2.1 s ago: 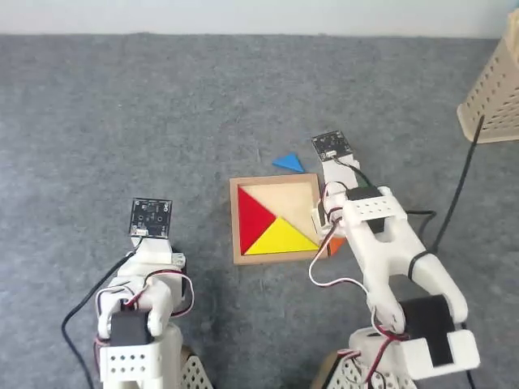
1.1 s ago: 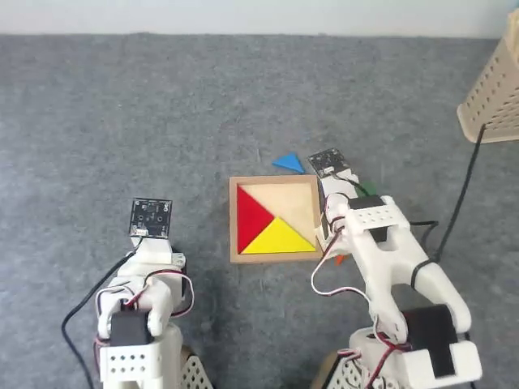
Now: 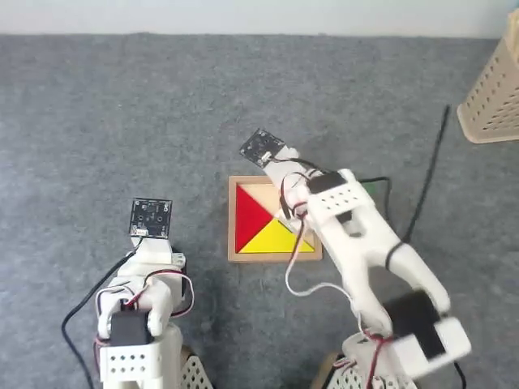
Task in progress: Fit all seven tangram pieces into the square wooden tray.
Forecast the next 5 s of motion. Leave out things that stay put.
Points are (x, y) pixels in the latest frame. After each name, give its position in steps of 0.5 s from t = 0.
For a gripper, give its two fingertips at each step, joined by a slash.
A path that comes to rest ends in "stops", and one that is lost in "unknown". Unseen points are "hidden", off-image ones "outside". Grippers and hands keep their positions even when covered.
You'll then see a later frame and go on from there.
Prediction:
orange parallelogram: hidden hidden hidden hidden hidden (289, 202) hidden (290, 202) (286, 199) (263, 193) (260, 194)
right gripper: (290, 211)/(306, 200) (290, 213)/(305, 202) (291, 212)/(307, 202) (291, 215)/(307, 205) (289, 215)/(306, 204) (283, 208)/(301, 195) (283, 211)/(303, 195) (300, 207)/(315, 199) (296, 201)/(307, 196) (276, 196)/(285, 190) (272, 199)/(281, 193)

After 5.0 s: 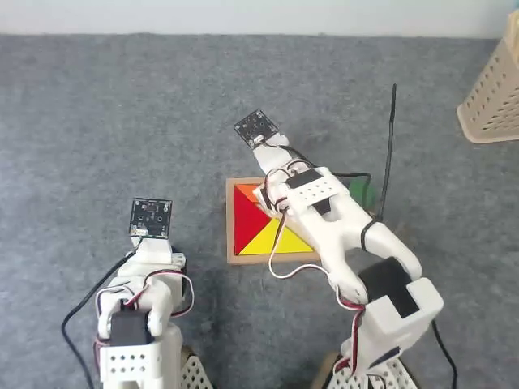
right gripper: (272, 199)/(281, 193) (317, 186)/(328, 182) (340, 216)/(354, 210) (342, 218)/(359, 209) (342, 217)/(363, 205) (342, 218)/(363, 205) (342, 223)/(363, 208) (342, 226)/(360, 212) (341, 227)/(356, 214) (341, 226)/(355, 214) (293, 218)/(306, 205)

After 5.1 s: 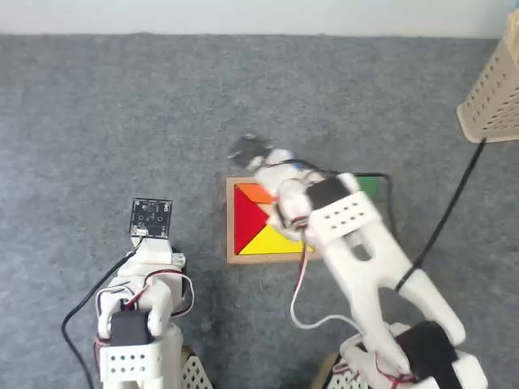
right gripper: (281, 216)/(294, 203) (277, 215)/(288, 202) (272, 215)/(283, 201) (268, 215)/(278, 200) (272, 209)/(284, 196) (272, 209)/(284, 197) (271, 211)/(283, 199) (270, 214)/(282, 201) (272, 210)/(283, 199) (274, 207)/(285, 198) (276, 208)/(286, 200)

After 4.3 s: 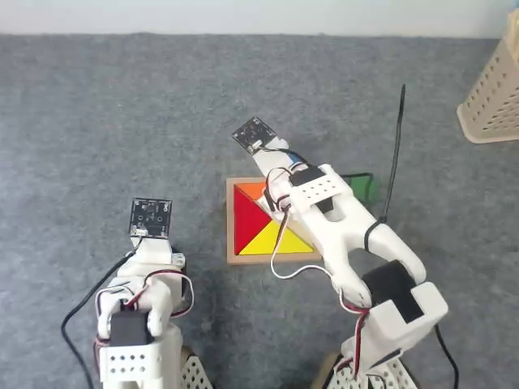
right gripper: (273, 207)/(285, 197) (275, 208)/(286, 199) (277, 209)/(287, 201) (276, 210)/(285, 203) (271, 209)/(279, 203) (268, 207)/(276, 201) (269, 203)/(277, 197) (268, 200)/(276, 194) (276, 194)/(284, 188) (340, 197)/(358, 194) (349, 191)/(378, 191)

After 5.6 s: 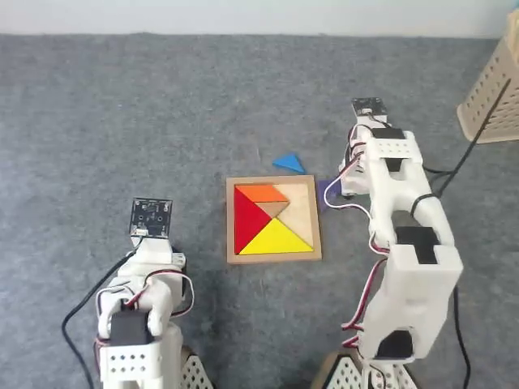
green square: hidden (364, 200) (291, 206) (277, 213) (287, 212) (289, 214) (291, 217) stops
right gripper: (352, 186)/(379, 186) (351, 195)/(378, 194) (286, 216)/(306, 200) (270, 224)/(289, 205) (280, 222)/(299, 203) (282, 224)/(301, 205) (283, 227)/(304, 207) (294, 219)/(311, 204) (300, 213)/(313, 203) (294, 216)/(305, 208) (302, 206)/(313, 199)

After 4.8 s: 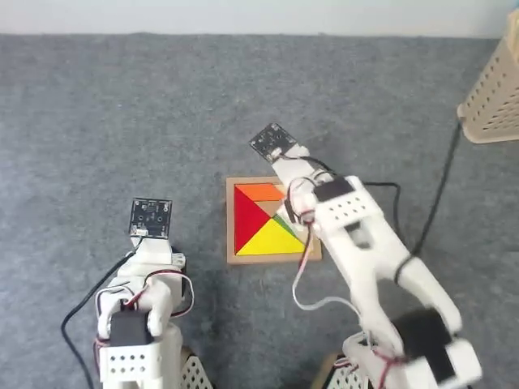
purple triangle: hidden hidden hidden (328, 193) (328, 193) (339, 197) (336, 200) (302, 205) (297, 190) stops
right gripper: (296, 210)/(306, 202) (310, 201)/(325, 194) (324, 192)/(344, 187) (326, 184)/(352, 181) (316, 181)/(345, 179) (330, 187)/(350, 189) (326, 190)/(346, 190) (288, 200)/(305, 188) (285, 194)/(300, 178) (283, 190)/(298, 176) (285, 183)/(300, 170)

